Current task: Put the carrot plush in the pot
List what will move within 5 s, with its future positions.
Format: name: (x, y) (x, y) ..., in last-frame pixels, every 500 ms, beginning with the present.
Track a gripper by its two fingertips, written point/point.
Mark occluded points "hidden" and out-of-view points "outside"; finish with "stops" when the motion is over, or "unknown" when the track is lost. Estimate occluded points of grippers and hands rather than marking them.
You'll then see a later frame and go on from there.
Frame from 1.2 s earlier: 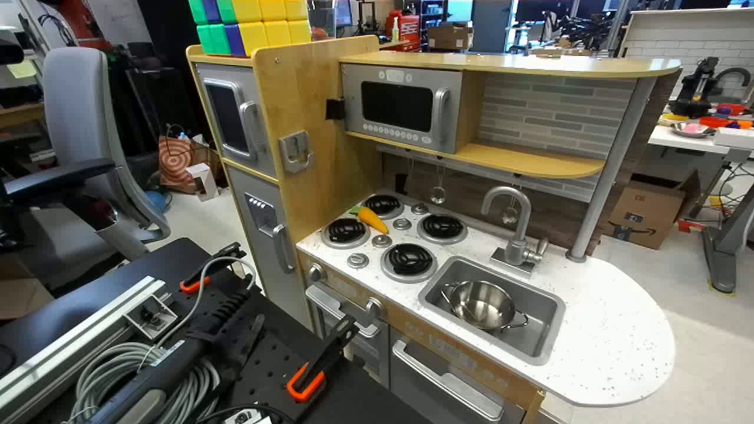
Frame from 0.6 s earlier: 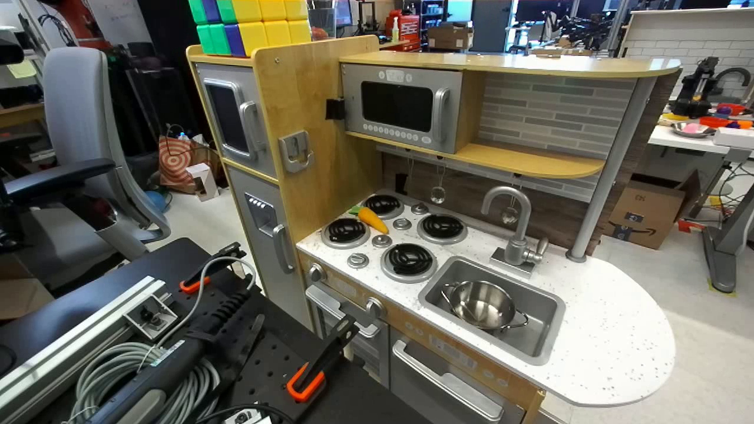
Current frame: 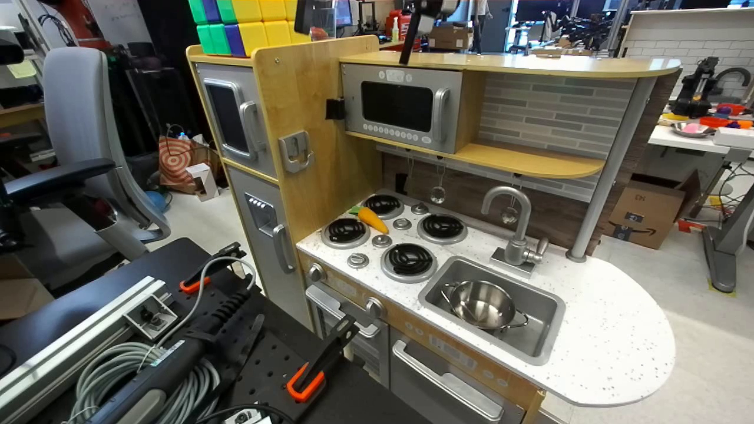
gripper: (402, 63)/(307, 35) (381, 125)/(295, 93) (413, 133)/(339, 123) (400, 169)/(343, 172) (398, 185)/(350, 190) (404, 183)/(356, 188) (402, 188)/(361, 195) (390, 200)/(356, 208) (395, 202)/(362, 210) (385, 203)/(354, 217) (381, 206)/(351, 220)

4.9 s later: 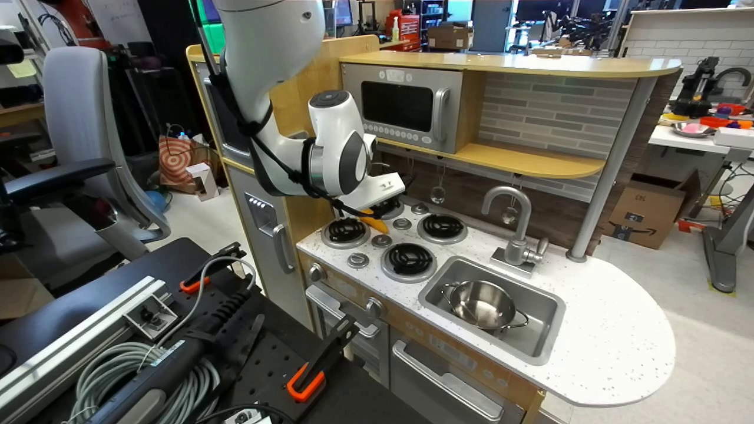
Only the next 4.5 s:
orange carrot plush: (370, 218) (370, 218) (370, 218) (371, 219) (375, 220) (383, 219) (422, 232) (466, 270) (476, 298) (482, 317)
gripper: (381, 205)/(351, 220) (388, 204)/(359, 218) (390, 208)/(362, 219) (392, 216)/(374, 221) (389, 221)/(386, 221) (392, 217)/(390, 218) (420, 219)/(418, 219) (491, 289)/(488, 289) (500, 319)/(487, 316) (498, 293)/(462, 286)

